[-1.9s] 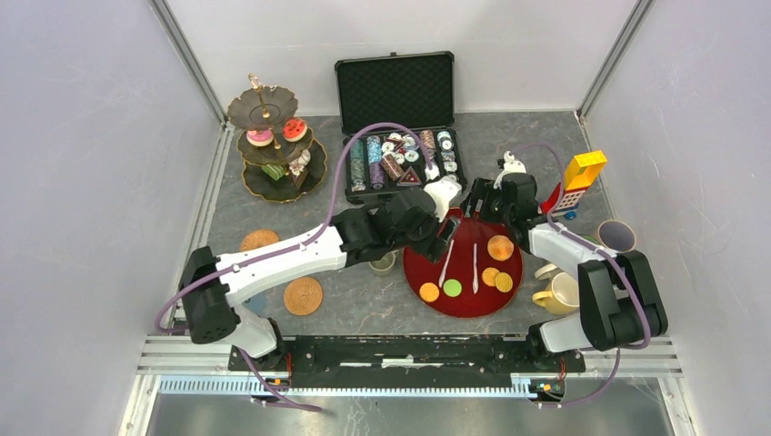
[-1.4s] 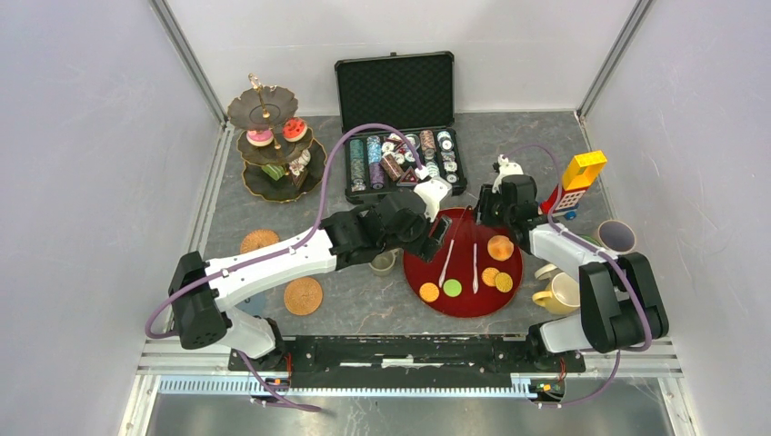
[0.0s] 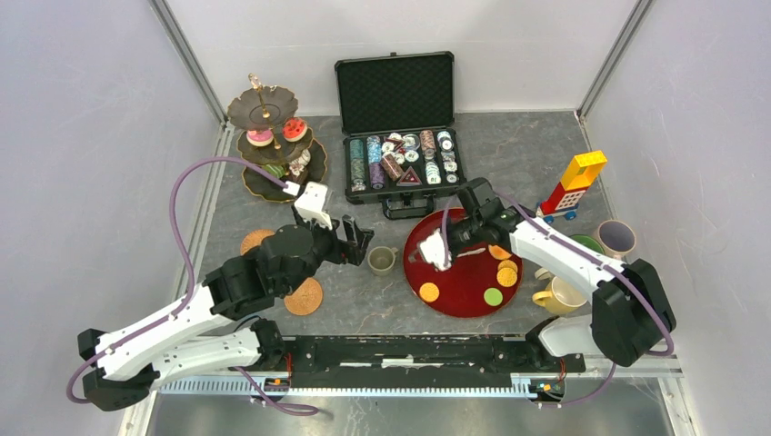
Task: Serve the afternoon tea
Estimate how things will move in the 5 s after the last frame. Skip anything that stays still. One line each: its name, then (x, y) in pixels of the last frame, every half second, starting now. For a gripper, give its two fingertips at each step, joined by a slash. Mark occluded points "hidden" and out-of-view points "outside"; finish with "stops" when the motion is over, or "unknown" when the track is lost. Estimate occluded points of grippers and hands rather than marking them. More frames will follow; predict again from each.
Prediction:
metal tongs with white tips: (443, 259) (436, 265) (430, 272) (424, 277) (425, 277) (425, 277) (426, 278) (429, 278) (432, 274) (438, 269) (438, 269)
robot's left gripper: (340, 221)/(372, 230) (343, 234)/(374, 242) (345, 235)/(380, 244) (381, 249)/(411, 264) (404, 274)/(431, 297) (413, 269)/(436, 294) (414, 272)/(433, 293) (411, 273)/(432, 295) (415, 272)/(431, 290) (432, 261)/(448, 278) (421, 264)/(442, 287)
robot's right gripper: (419, 247)/(419, 246) (406, 293)/(403, 290) (413, 292)/(393, 261) (459, 180)/(491, 159) (488, 193)/(525, 186) stops

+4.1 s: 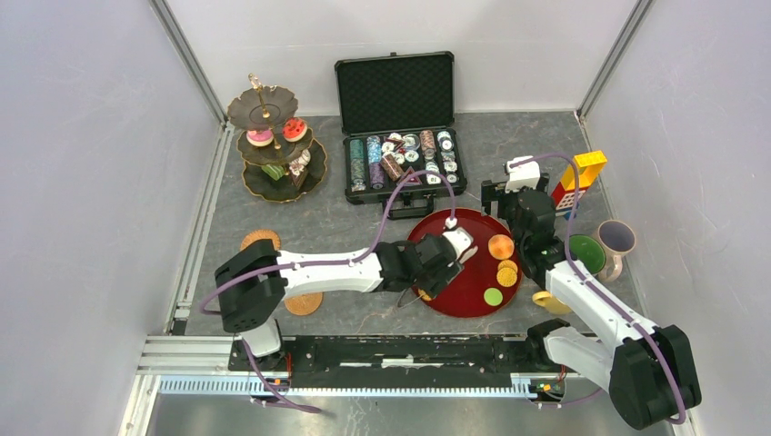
metal tongs with white tips: (437, 267) (438, 269) (438, 269) (438, 266) (439, 265) (440, 265) (442, 264) (453, 263) (461, 264) (468, 262) (473, 261)
robot's left gripper: (424, 264)/(440, 282) (430, 265)/(447, 282) (417, 267)/(438, 290) (417, 270)/(434, 288) (423, 263)/(444, 285) (420, 271)/(434, 287) (425, 267)/(437, 282) (437, 265)/(448, 280) (441, 267)/(451, 283) (450, 264)/(460, 280) (453, 266)/(464, 283)

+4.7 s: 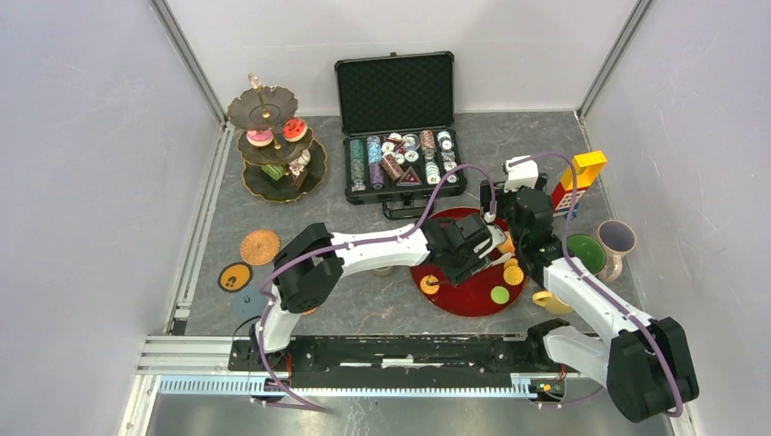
metal tongs with white tips: (471, 261) (474, 261) (477, 261) (480, 261) (483, 265) (486, 268) (487, 269) (487, 269) (487, 267) (487, 265) (479, 260)
robot's left gripper: (451, 264)/(462, 281) (455, 267)/(466, 283) (460, 266)/(471, 282) (462, 263)/(476, 277) (468, 256)/(484, 268) (473, 256)/(490, 269) (466, 258)/(489, 275) (459, 267)/(481, 288) (461, 264)/(479, 284) (470, 268)/(481, 280) (461, 264)/(472, 276)
robot's right gripper: (484, 189)/(521, 184) (484, 189)/(521, 184) (487, 191)/(524, 186) (504, 179)/(544, 176) (514, 176)/(556, 174) (511, 175)/(553, 173) (506, 182)/(547, 178) (509, 196)/(550, 192) (519, 197)/(562, 197) stops

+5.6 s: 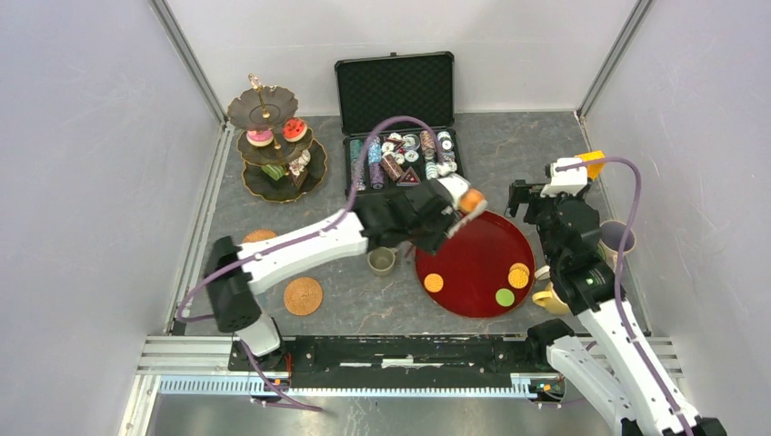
metal tongs with white tips: (447, 222) (344, 210) (317, 209) (297, 204) (277, 199) (276, 199) (276, 199) (277, 199) (282, 207) (288, 215) (288, 215)
round orange bun: (471, 200) (357, 180) hidden hidden hidden hidden hidden hidden hidden (282, 184) (282, 184)
robot's left gripper: (428, 231)/(441, 241) (330, 220)/(345, 223) (294, 222)/(309, 221) (277, 216)/(291, 213) (272, 214)/(286, 210) (276, 215)/(290, 210) (275, 215)/(292, 210) (274, 216)/(293, 210) (272, 212)/(291, 206) (272, 233)/(301, 221) (284, 237)/(310, 224)
robot's right gripper: (511, 185)/(553, 183) (489, 150)/(528, 151) (490, 167)/(528, 165) (492, 180)/(530, 175) stops

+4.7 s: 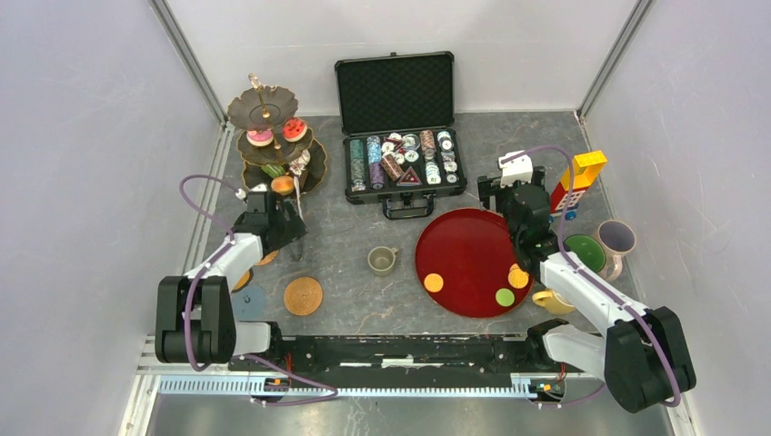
metal tongs with white tips: (289, 217) (287, 213) (286, 210) (286, 213) (287, 218) (326, 234) (376, 254) (426, 274) (426, 281) (421, 287) (417, 290)
robot's left gripper: (276, 244)/(302, 230) (285, 235)/(308, 223) (288, 230)/(304, 222) (283, 229)/(298, 221) (283, 231)/(301, 223) (312, 242)/(329, 238) (381, 255)/(399, 261) (415, 282)/(431, 292) (406, 290)/(421, 302) (400, 292)/(416, 307) (397, 293)/(414, 308)

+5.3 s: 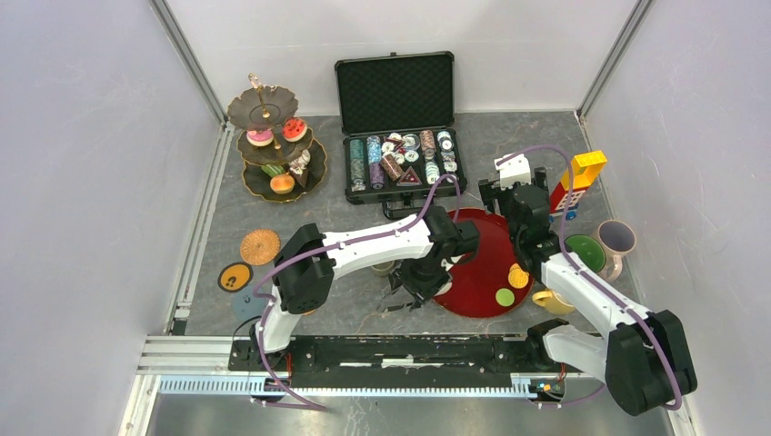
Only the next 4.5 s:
metal tongs with white tips: (416, 290) (417, 280) (404, 241) (355, 176) (299, 129) (291, 121) (288, 118) (295, 118) (349, 147) (416, 232)
robot's left gripper: (395, 294)/(411, 310) (397, 291)/(410, 304) (401, 265)/(413, 277) (333, 188)/(349, 194) (276, 152)/(294, 154) (273, 142)/(290, 143) (269, 142)/(289, 144) (274, 142)/(295, 143) (344, 160)/(364, 167) (407, 249)/(422, 260)
robot's right gripper: (493, 187)/(530, 179) (493, 187)/(530, 179) (495, 188)/(532, 181) (491, 191)/(527, 184) (488, 192)/(524, 185) (487, 193)/(522, 186) (485, 194)/(520, 186) (485, 194)/(520, 187) (486, 194)/(521, 186) (509, 185)/(547, 185)

